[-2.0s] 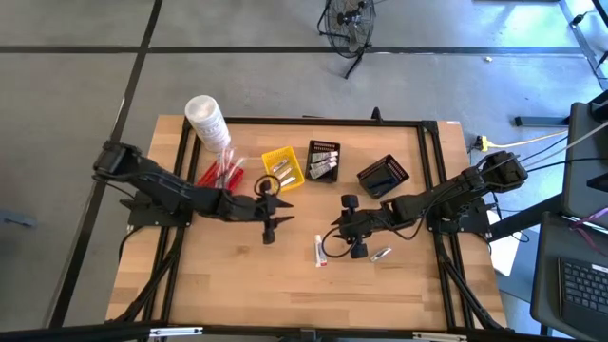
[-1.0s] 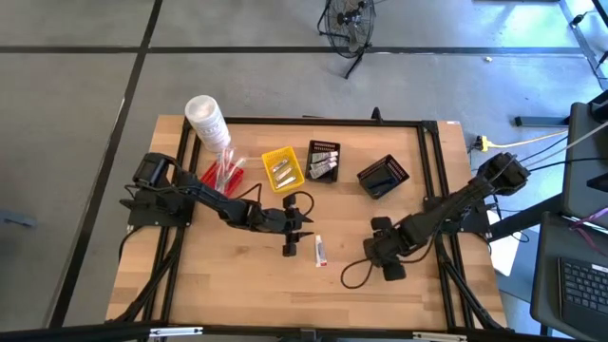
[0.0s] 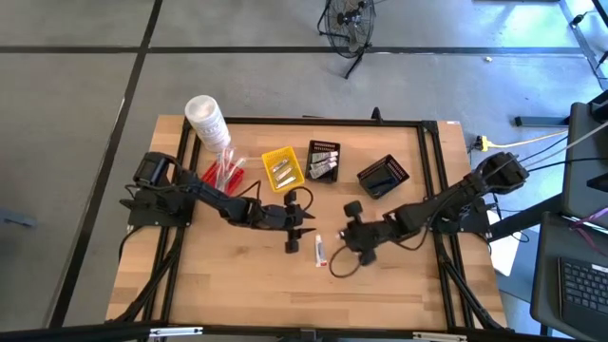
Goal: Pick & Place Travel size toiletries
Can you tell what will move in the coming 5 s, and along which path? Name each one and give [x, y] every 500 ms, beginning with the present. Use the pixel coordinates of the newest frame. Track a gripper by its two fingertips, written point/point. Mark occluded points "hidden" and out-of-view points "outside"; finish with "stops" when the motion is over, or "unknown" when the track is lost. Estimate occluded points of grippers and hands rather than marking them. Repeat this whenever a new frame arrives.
silver nail clipper: [342, 234] [337, 223] [333, 213] [328, 202] [316, 199] [313, 201] [314, 199] hidden hidden hidden hidden
robot's left gripper: [315, 220]/[315, 229] [316, 209]/[317, 220] [321, 201]/[322, 212] [324, 196]/[325, 207] [324, 198]/[325, 209] [323, 203]/[323, 207] [319, 199]/[320, 201] [293, 169]/[294, 171] [284, 167]/[285, 168] [283, 164]/[286, 169] [300, 165]/[303, 171]
robot's right gripper: [341, 238]/[340, 235] [331, 211]/[330, 207] [341, 202]/[341, 199] [326, 205]/[325, 202] [315, 202]/[315, 199] [310, 204]/[310, 200] [313, 203]/[314, 193] [319, 196]/[322, 183] [318, 199]/[320, 189] [318, 199]/[320, 189] [320, 212]/[320, 199]

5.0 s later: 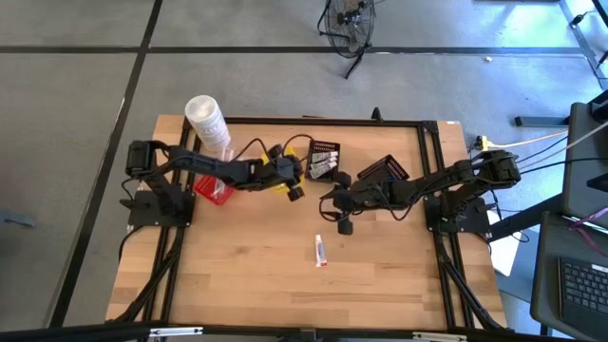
small white toothpaste tube: [320, 251] [320, 251] [320, 251] hidden hidden hidden hidden hidden [316, 166] stops
robot's left gripper: [300, 165]/[303, 171] [310, 173]/[312, 179] [307, 172]/[309, 178] [299, 176]/[301, 182] [291, 179]/[294, 184] [288, 188]/[290, 192] [287, 189]/[289, 193] [286, 188]/[288, 192] [285, 188]/[288, 192] [285, 188]/[287, 192] [259, 177]/[262, 182]
robot's right gripper: [320, 212]/[320, 199] [326, 241]/[322, 229] [317, 256]/[309, 241] [325, 249]/[317, 236] [321, 245]/[324, 232] [318, 243]/[321, 233] [318, 238]/[319, 235] [328, 170]/[329, 167] [321, 162]/[322, 158] [322, 169]/[325, 155] [347, 192]/[348, 176]

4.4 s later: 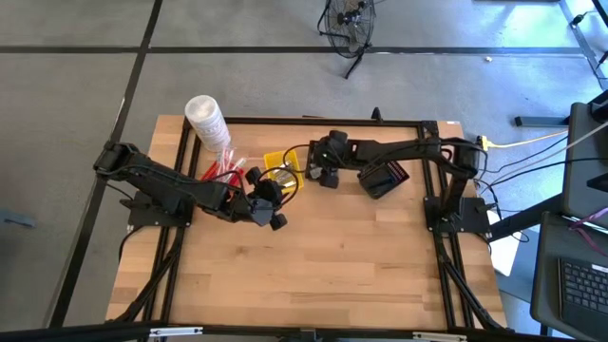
robot's left gripper: [285, 188]/[288, 192] [267, 180]/[270, 185] [242, 189]/[244, 193] [244, 202]/[246, 206] [258, 209]/[258, 214] [239, 201]/[239, 206] [232, 201]/[231, 207] [235, 205]/[235, 210] stops
robot's right gripper: [321, 165]/[324, 153] [343, 190]/[344, 175] [367, 201]/[367, 187] [379, 194]/[379, 181] [387, 187]/[388, 175] [386, 191]/[386, 181] [387, 193]/[387, 185] [385, 194]/[385, 188] stops

